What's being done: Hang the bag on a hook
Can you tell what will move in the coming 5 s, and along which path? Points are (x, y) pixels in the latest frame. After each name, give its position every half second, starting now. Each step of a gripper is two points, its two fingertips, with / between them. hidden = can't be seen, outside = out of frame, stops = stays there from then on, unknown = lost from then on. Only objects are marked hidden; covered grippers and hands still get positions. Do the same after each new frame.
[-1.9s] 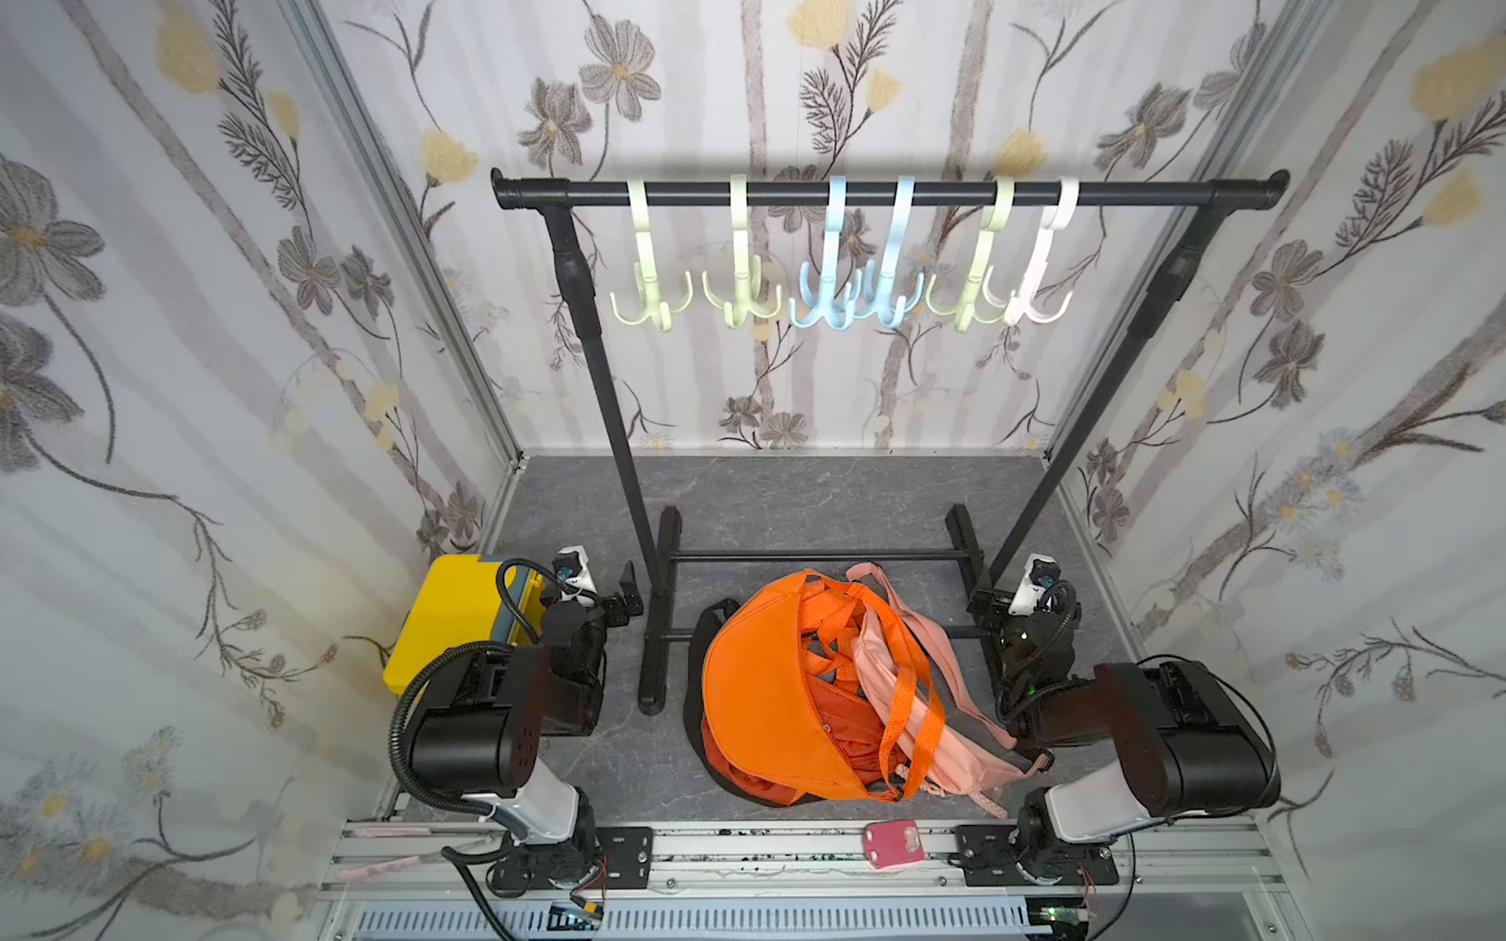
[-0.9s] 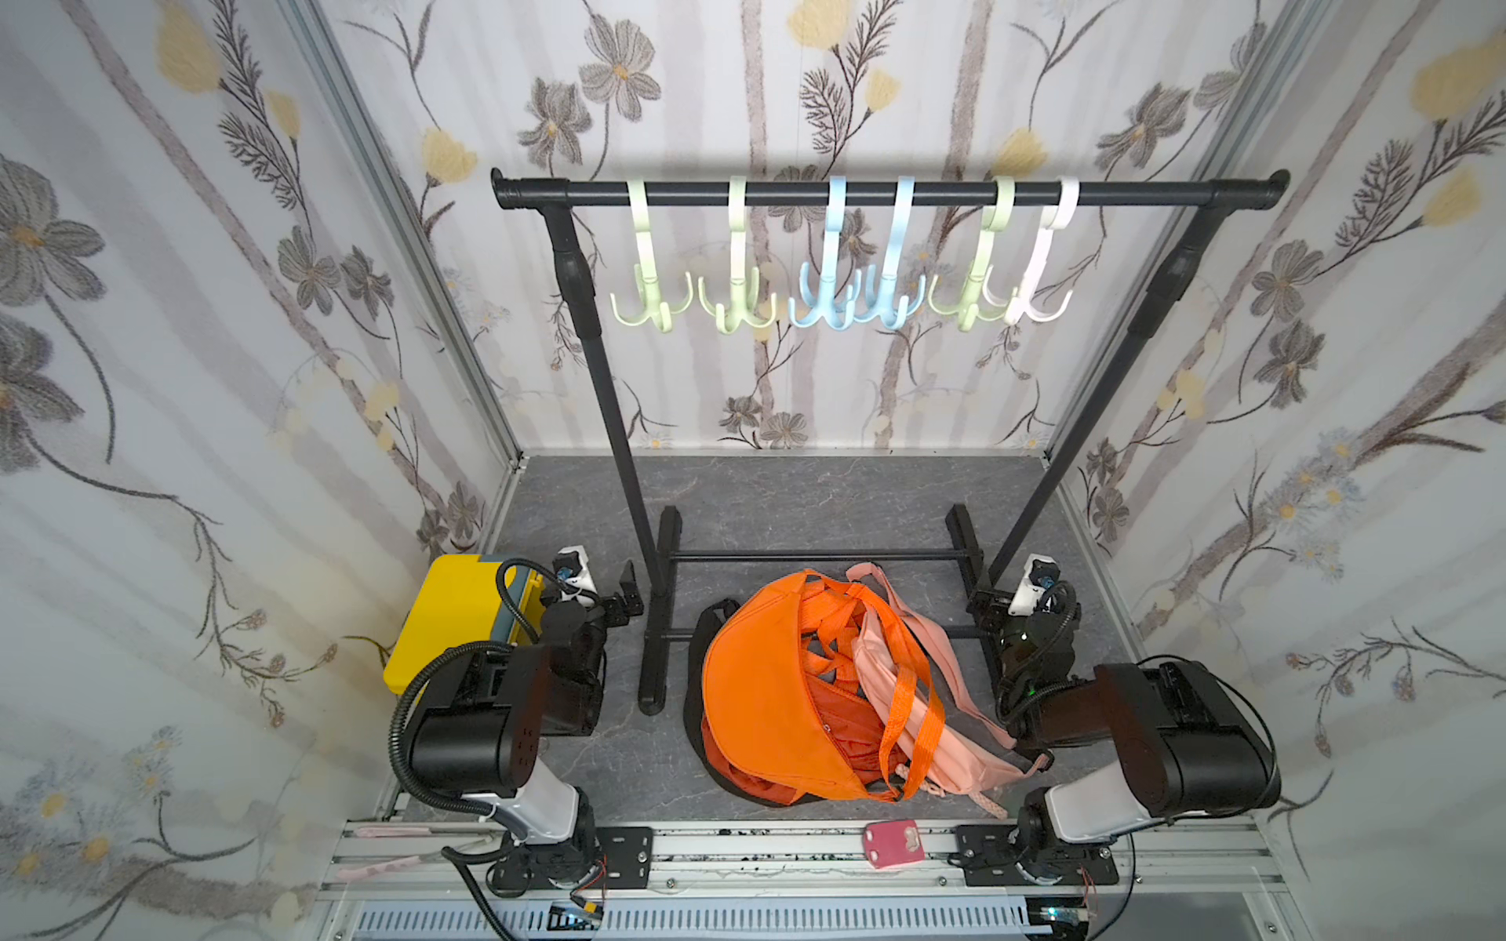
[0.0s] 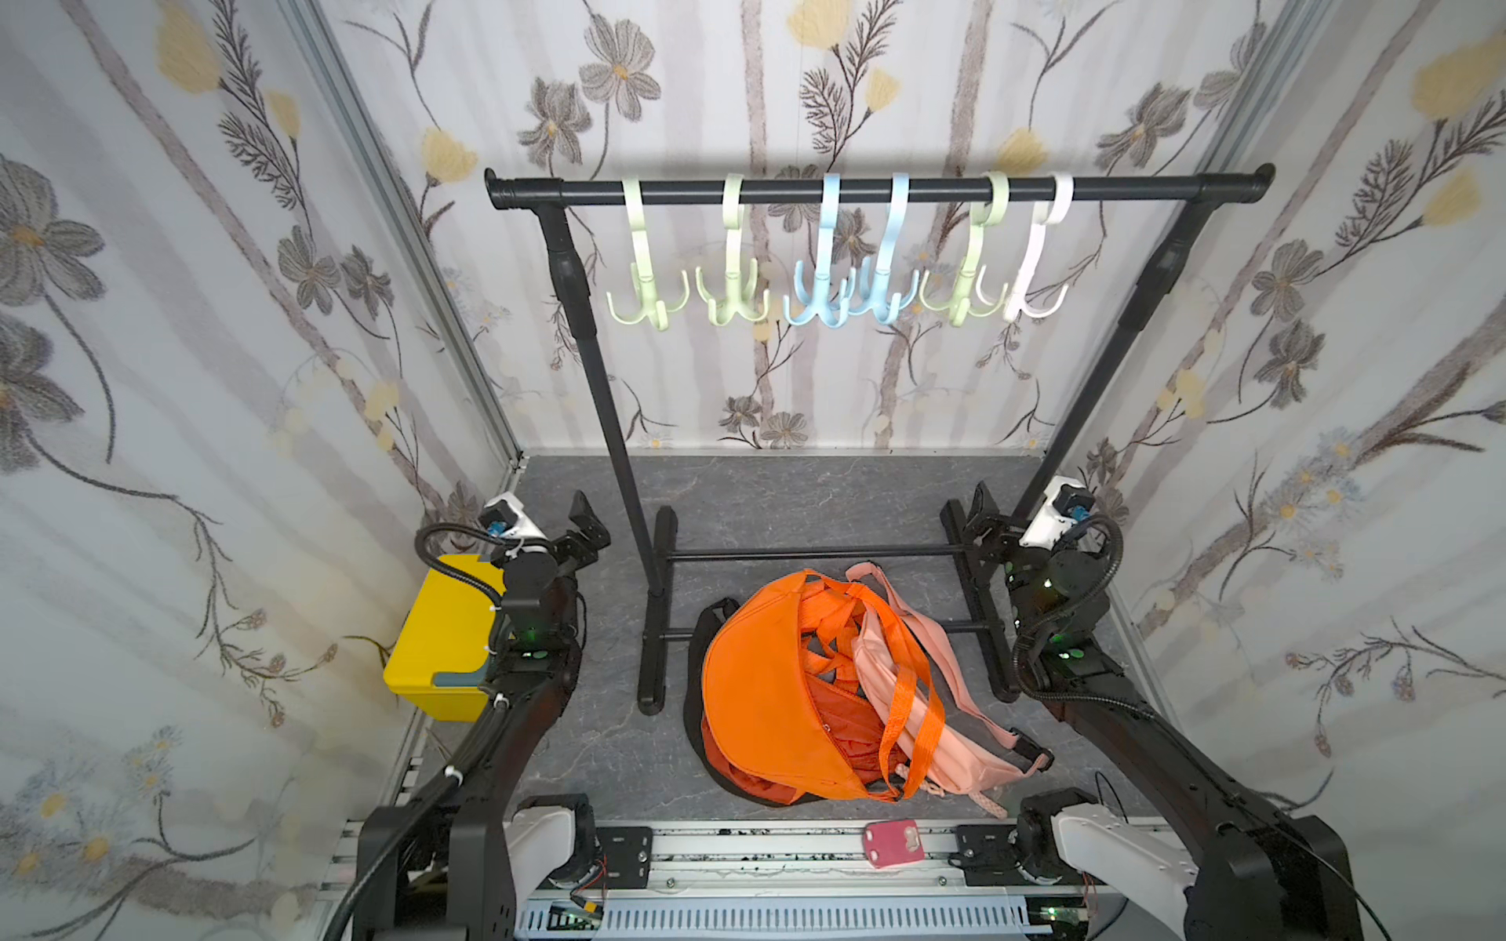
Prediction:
bright orange crescent bag: (800, 689) (800, 689) (800, 689) (800, 689) (800, 689) (807, 687) (805, 638) (781, 600) (769, 584) (755, 575) (737, 569)
left gripper: (579, 492)/(581, 503) (672, 561)/(678, 574) (741, 633)/(776, 630) (732, 602)/(748, 612) (727, 647)/(746, 659) (727, 663)/(739, 675) (727, 616)/(737, 621) (711, 576)/(720, 579) (698, 561)/(708, 564) (681, 558)/(693, 560) (660, 562)/(669, 562)
right gripper: (981, 485)/(974, 501) (947, 529)/(945, 554) (915, 579)/(922, 614) (882, 602)/(880, 633) (899, 586)/(894, 619) (897, 586)/(894, 616) (901, 600)/(897, 630) (889, 614)/(894, 645) (855, 615)/(874, 644) (863, 598)/(877, 615) (903, 555)/(912, 568)

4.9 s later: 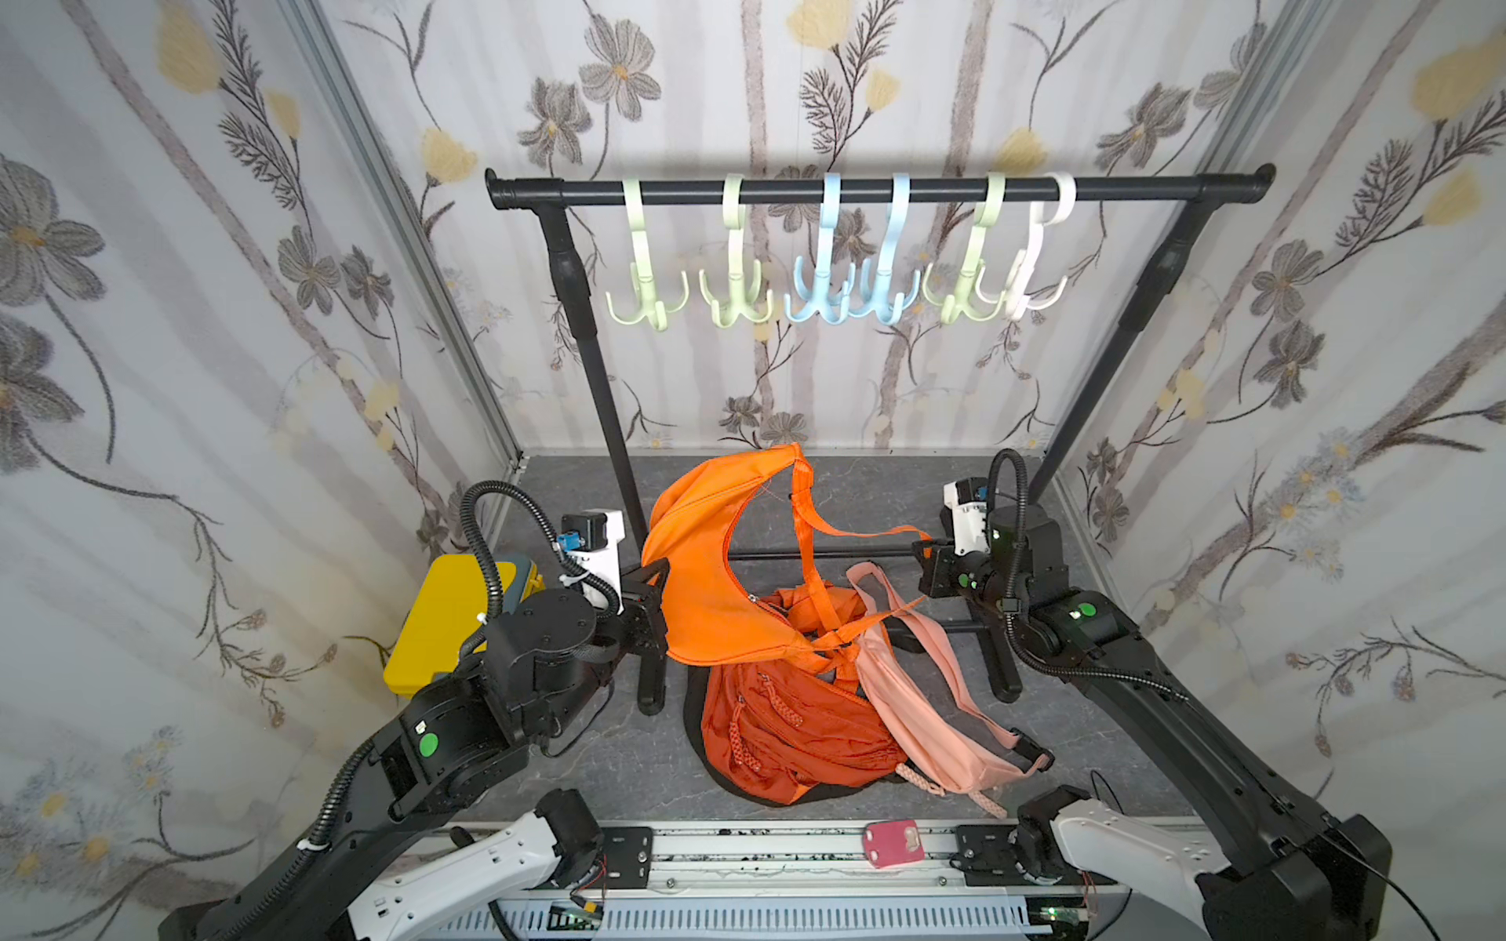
bright orange crescent bag: (737, 569) (737, 567) (730, 560) (723, 551) (762, 540) (802, 503) (859, 468) (890, 448) (891, 437) (887, 429) (878, 428)
white multi-prong hook: (1033, 256) (1033, 256) (1033, 256) (1033, 256) (1033, 256) (1033, 256) (1033, 256) (1029, 252) (1022, 243) (1011, 236) (995, 234)
left gripper: (659, 562)/(668, 562) (664, 560)/(673, 560) (656, 555)/(666, 555) (654, 551)/(664, 551) (663, 556)/(672, 556) (686, 536)/(696, 537) (742, 518)/(751, 521) (781, 507)/(791, 509) (798, 496)/(809, 498) stops
right gripper: (915, 543)/(920, 553) (852, 600)/(882, 630) (831, 607)/(868, 638) (804, 609)/(820, 624) (938, 507)/(945, 518) (1050, 408)/(1055, 419) (1080, 358)/(1084, 368) (1070, 332)/(1075, 341) (1047, 315)/(1052, 324) (1017, 321)/(1023, 328) (992, 339)/(999, 344)

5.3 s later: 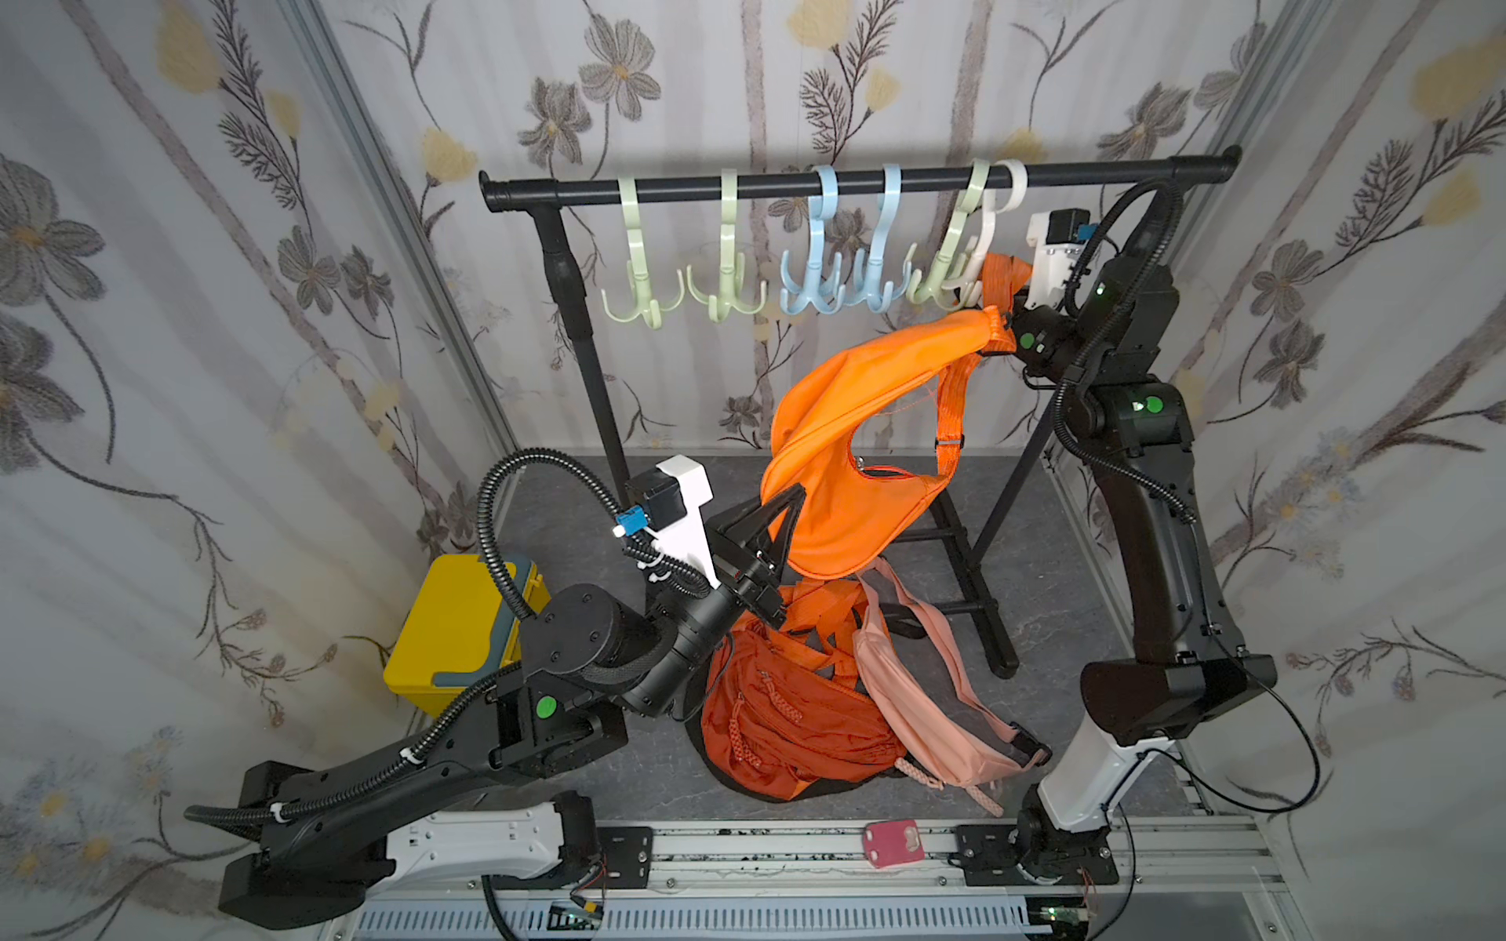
bright orange crescent bag: (873, 431) (864, 421) (857, 409) (845, 402) (862, 417) (910, 430) (934, 459) (925, 449) (920, 442) (986, 463) (1028, 470)
white multi-prong hook: (984, 235) (976, 233) (972, 232) (969, 235) (968, 236) (969, 237) (976, 239) (980, 236) (976, 233) (1085, 235) (1089, 235)
left gripper: (793, 489)/(802, 492) (788, 480)/(798, 482) (784, 467)/(794, 470) (776, 456)/(785, 459) (794, 464)/(803, 466) (844, 466)/(853, 468) (871, 516)/(886, 519) (850, 539)/(887, 544) (812, 534)/(864, 546) (758, 508)/(809, 513) (748, 503)/(802, 510)
right gripper: (984, 348)/(991, 353) (976, 332)/(984, 336) (964, 324)/(971, 329) (936, 314)/(942, 324) (925, 330)/(930, 345) (938, 374)/(943, 390) (923, 362)/(935, 406) (936, 379)/(947, 429) (892, 367)/(913, 419) (1012, 327)/(1012, 402) (974, 388)/(988, 442)

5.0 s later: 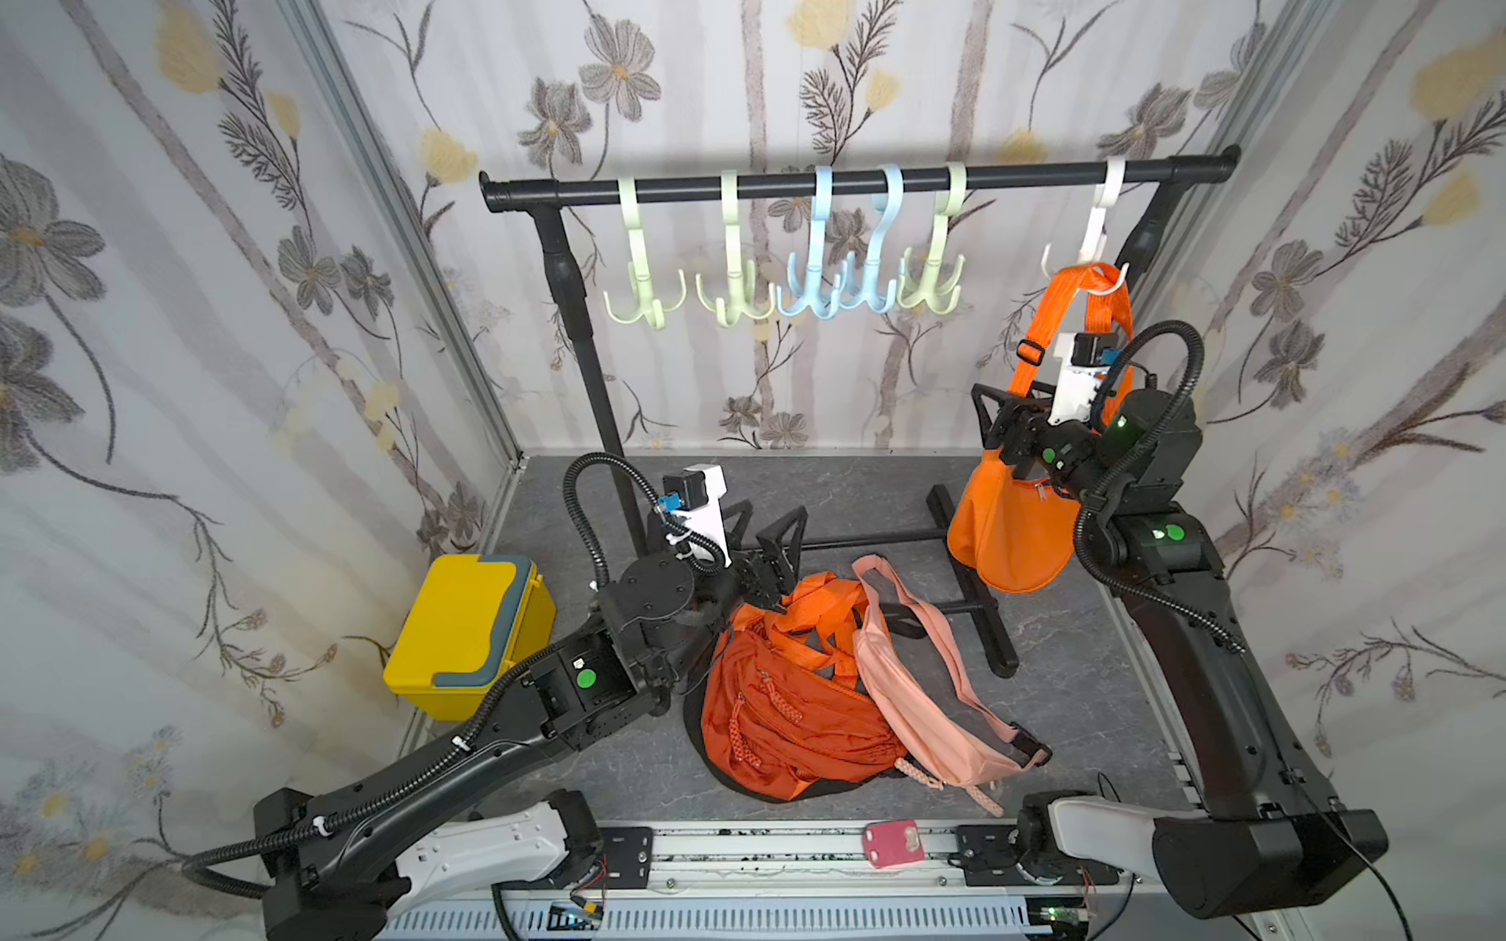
bright orange crescent bag: (1028, 470) (995, 467) (983, 461) (993, 475) (981, 463) (983, 468) (982, 460) (976, 448) (974, 447) (977, 456) (979, 462)
pink sling bag: (932, 701) (932, 701) (931, 701) (927, 701) (875, 640) (840, 650) (836, 657) (838, 657) (826, 648) (820, 611) (823, 555)
left gripper: (748, 503)/(802, 510) (759, 549)/(809, 555) (775, 608)/(815, 613) (781, 638)/(824, 638) (812, 621)/(859, 630) (741, 607)/(799, 620) (780, 623)/(821, 625) (817, 626)/(839, 630) (790, 617)/(801, 622) (769, 598)/(779, 601) (767, 574)/(779, 577)
right gripper: (974, 388)/(988, 442) (943, 490)/(955, 537) (904, 600)/(914, 640) (868, 675)/(889, 708) (880, 590)/(894, 616) (809, 601)/(836, 645) (877, 582)/(886, 621) (892, 607)/(900, 632) (881, 597)/(889, 611) (920, 529)/(928, 538) (991, 421)/(1000, 427)

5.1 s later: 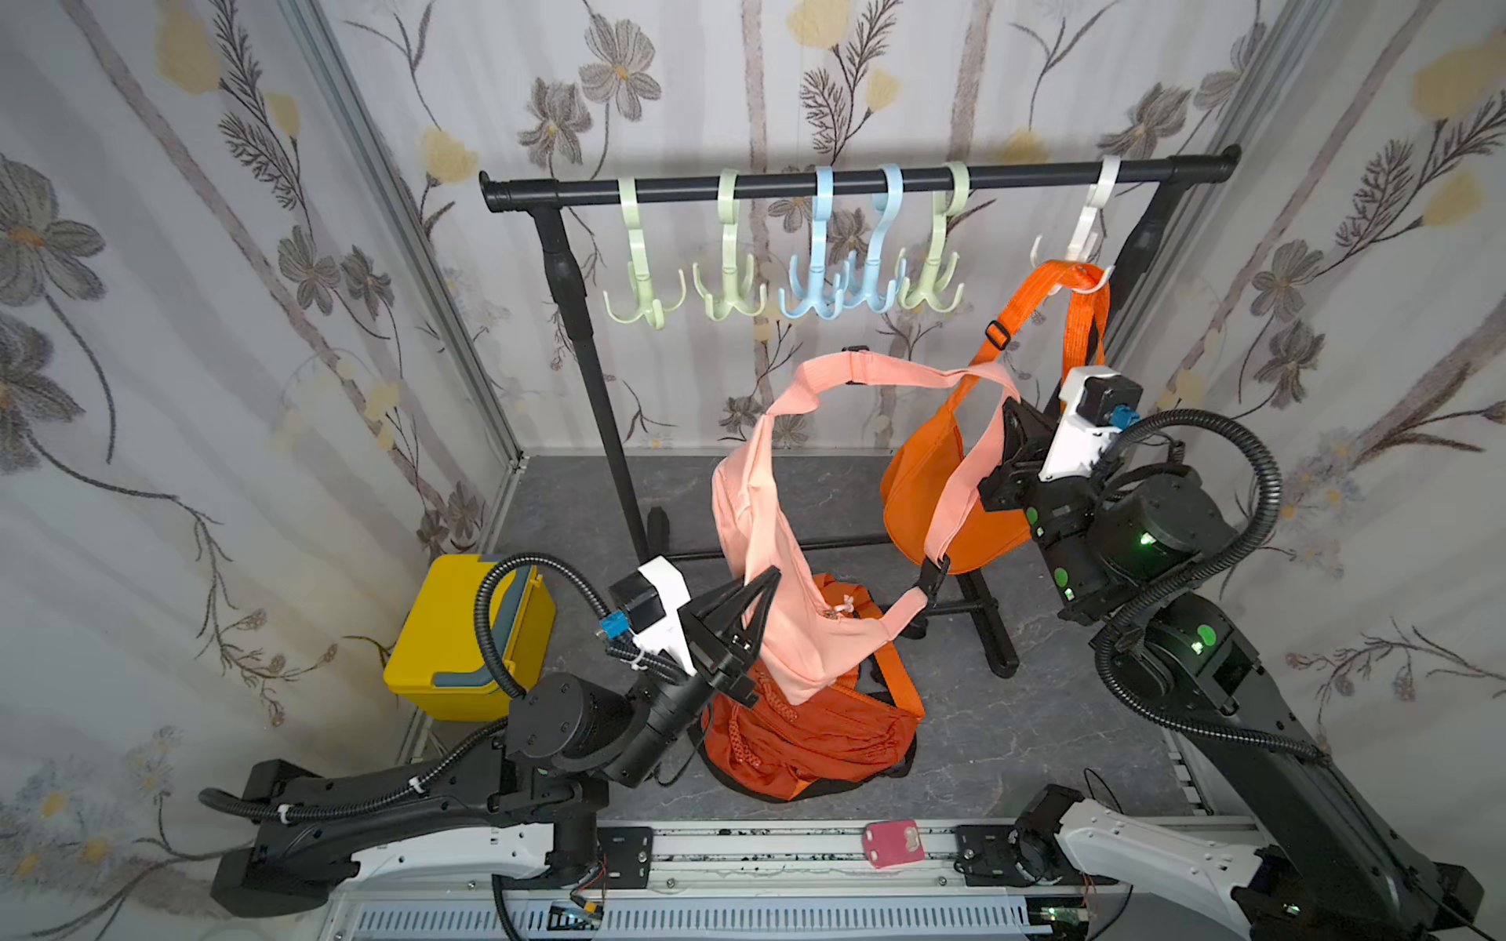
bright orange crescent bag: (979, 463) (975, 463) (978, 468) (978, 466) (998, 470) (1058, 468) (1074, 455) (1045, 473) stops
pink sling bag: (824, 543) (828, 519) (825, 507) (833, 513) (902, 522) (972, 509) (928, 464) (913, 463) stops
dark orange waist bag: (807, 696) (807, 696) (807, 696) (807, 696) (807, 696) (807, 696) (807, 696) (804, 692) (793, 671) stops
white multi-prong hook: (1083, 233) (1083, 233) (1083, 233) (1083, 233) (1094, 232) (1126, 231) stops
green multi-prong hook: (934, 247) (934, 247) (932, 246) (934, 241) (986, 236) (1038, 238) stops
left gripper: (767, 569)/(779, 572) (786, 592)/(796, 594) (792, 589)/(801, 591) (816, 593)/(825, 595) (877, 596)/(891, 598) (915, 578)/(949, 589) (817, 619)/(863, 634) (730, 619)/(773, 631) (724, 614)/(767, 624) (714, 623)/(755, 626) (707, 639)/(741, 636)
right gripper: (1005, 400)/(1014, 405) (1056, 289)/(1065, 294) (1013, 250)/(1023, 252) (971, 291)/(980, 295) (1018, 340)/(1021, 352) (1029, 406)/(1023, 436) (914, 590)/(922, 626) (807, 697)/(822, 726) (792, 668)/(806, 687) (796, 624)/(813, 650) (791, 614)/(811, 652)

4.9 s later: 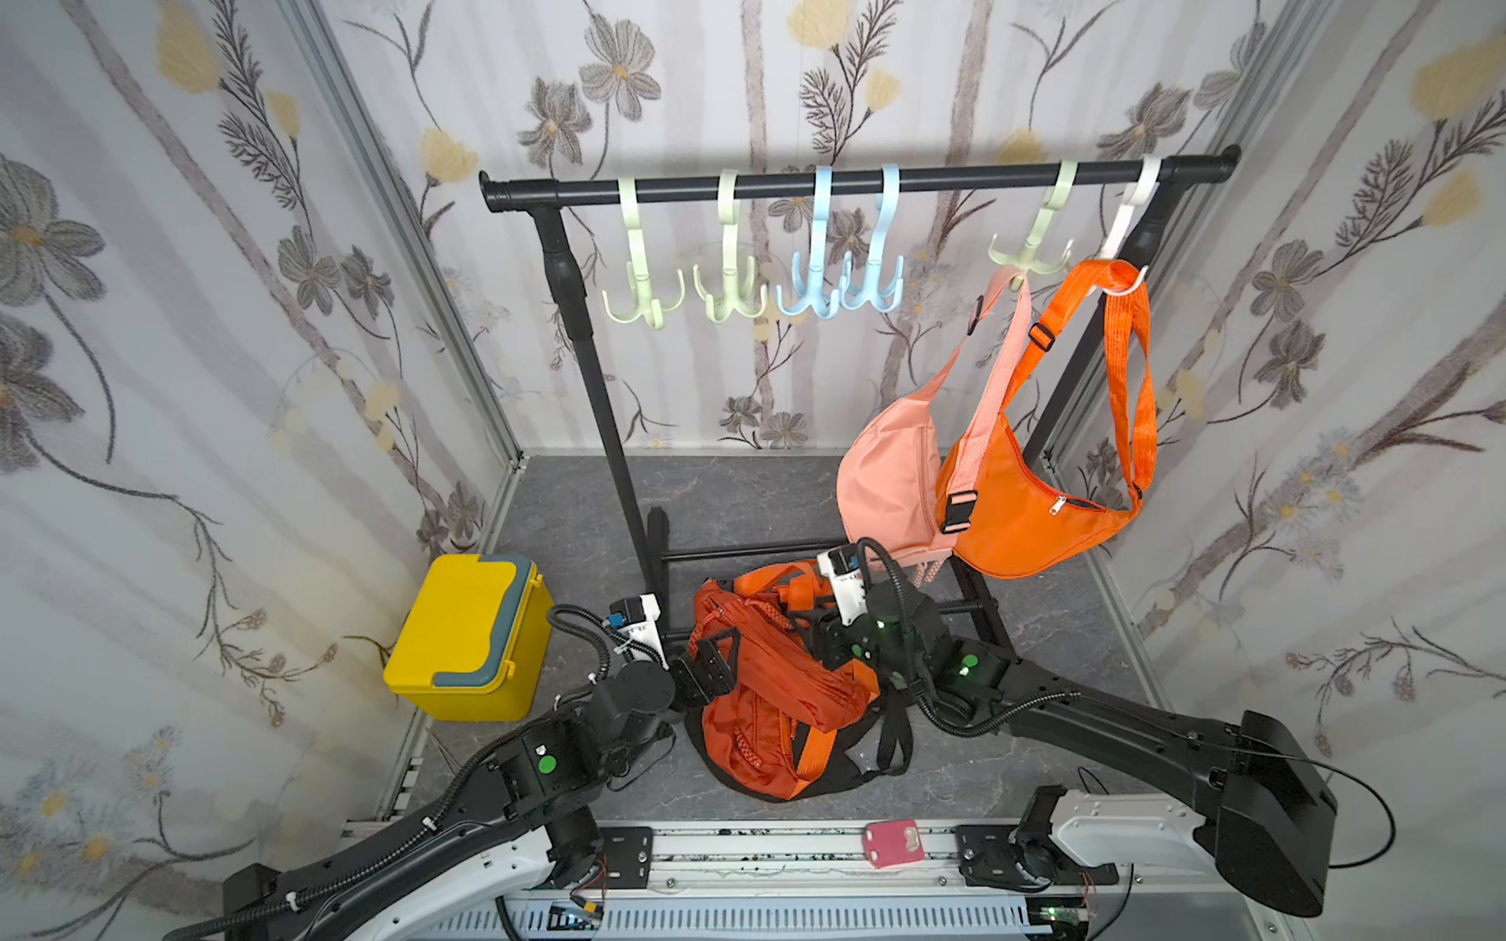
pink sling bag: (913, 466) (922, 478) (913, 473) (918, 473) (915, 473) (912, 476) (895, 485) (882, 490) (864, 475) (866, 483) (868, 489)
dark orange waist bag: (781, 666) (784, 666) (784, 666) (784, 666) (781, 626) (761, 662) (747, 670) (740, 670) (737, 670) (741, 661) (746, 652)
green multi-prong hook: (1038, 231) (1038, 231) (1038, 231) (1038, 231) (1038, 231) (1019, 232) (986, 236) (968, 238) (941, 238) stops
left gripper: (704, 638)/(739, 633) (720, 645)/(751, 649) (718, 663)/(741, 673) (720, 663)/(732, 670) (727, 586)/(737, 588) (699, 627)/(708, 630) (680, 639)/(689, 641) (670, 638)/(680, 640) (664, 638)/(673, 640) (668, 629)/(678, 633) (673, 621)/(682, 626)
right gripper: (791, 616)/(812, 654) (791, 605)/(807, 642) (807, 605)/(821, 635) (833, 588)/(845, 621) (850, 579)/(864, 616) (832, 606)/(846, 635) (822, 635)/(838, 661) (820, 650)/(836, 673) (821, 645)/(838, 668) (852, 642)/(865, 662) (880, 640)/(889, 656)

